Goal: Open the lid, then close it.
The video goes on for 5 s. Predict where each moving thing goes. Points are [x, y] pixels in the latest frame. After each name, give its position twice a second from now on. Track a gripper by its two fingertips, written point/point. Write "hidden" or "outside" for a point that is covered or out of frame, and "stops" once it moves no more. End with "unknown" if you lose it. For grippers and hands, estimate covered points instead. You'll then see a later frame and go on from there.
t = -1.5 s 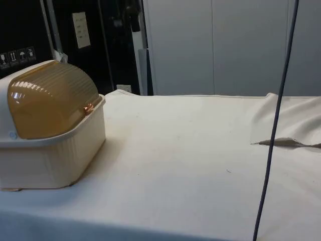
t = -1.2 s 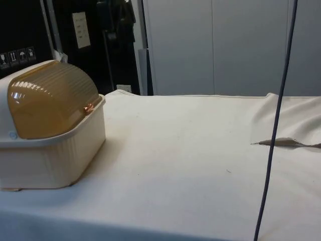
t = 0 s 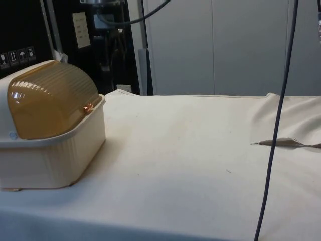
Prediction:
translucent amber lid: [52, 99] [52, 99] [52, 99] [52, 99] [52, 99] [52, 99] [51, 99] [46, 97] [40, 95] [36, 93] [36, 92]
black robot gripper: [107, 77]/[109, 75] [106, 86]/[108, 84] [105, 96]/[107, 94] [104, 105]/[106, 103] [100, 109]/[102, 107] [95, 111]/[98, 108] [93, 112]/[95, 109] [88, 106]/[90, 103] [82, 98]/[84, 95] [74, 90]/[76, 87] [63, 83]/[65, 81]

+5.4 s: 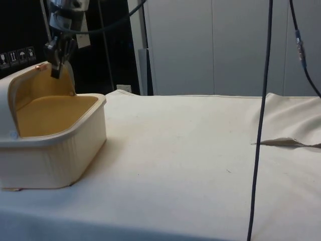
black robot gripper: [55, 77]/[58, 75] [55, 67]/[58, 66] [55, 58]/[58, 56] [54, 49]/[57, 47] [50, 34]/[53, 33] [45, 26]/[48, 25] [35, 27]/[38, 26] [22, 27]/[25, 26] [14, 30]/[18, 29] [14, 38]/[18, 37] [15, 47]/[19, 45]

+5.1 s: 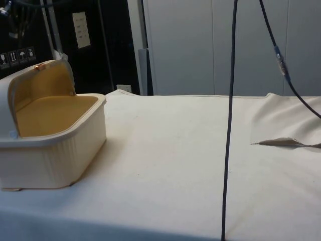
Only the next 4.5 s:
translucent amber lid: [34, 92] [34, 92] [34, 92] [38, 92] [43, 94] [53, 99] stops
black robot gripper: [15, 48]/[19, 47] [23, 56]/[27, 55] [32, 64]/[36, 62] [47, 67]/[50, 65] [62, 73]/[65, 71] [79, 83]/[81, 81] [93, 90]/[96, 88] [103, 91]/[106, 89] [104, 90]/[110, 84] [100, 91]/[113, 82]

